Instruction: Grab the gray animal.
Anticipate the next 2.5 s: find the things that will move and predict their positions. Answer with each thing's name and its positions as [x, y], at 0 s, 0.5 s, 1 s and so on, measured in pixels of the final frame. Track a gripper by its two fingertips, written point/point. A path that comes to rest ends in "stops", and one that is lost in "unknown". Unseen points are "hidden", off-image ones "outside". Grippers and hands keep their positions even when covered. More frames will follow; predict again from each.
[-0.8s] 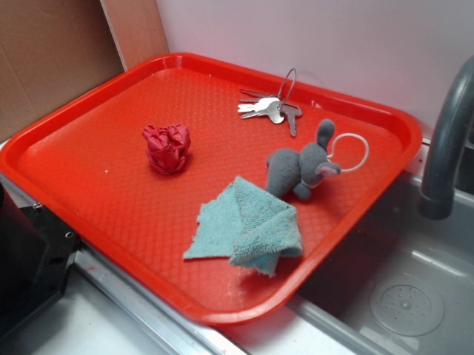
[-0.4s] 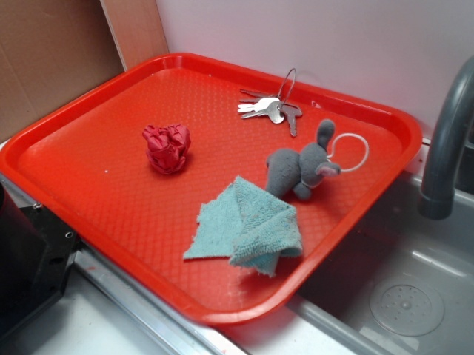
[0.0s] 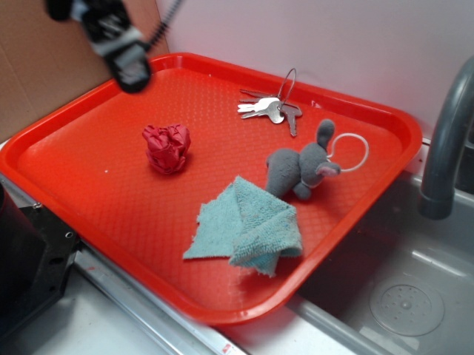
gray plush bunny: [301, 166] [301, 166] [301, 166] [301, 166] [309, 173] [288, 145]
robot's right gripper: [121, 50]/[141, 76] [242, 112]/[257, 149] [278, 128]/[293, 167] [282, 127]/[296, 164] [299, 156]/[313, 197] [283, 143]/[296, 173]

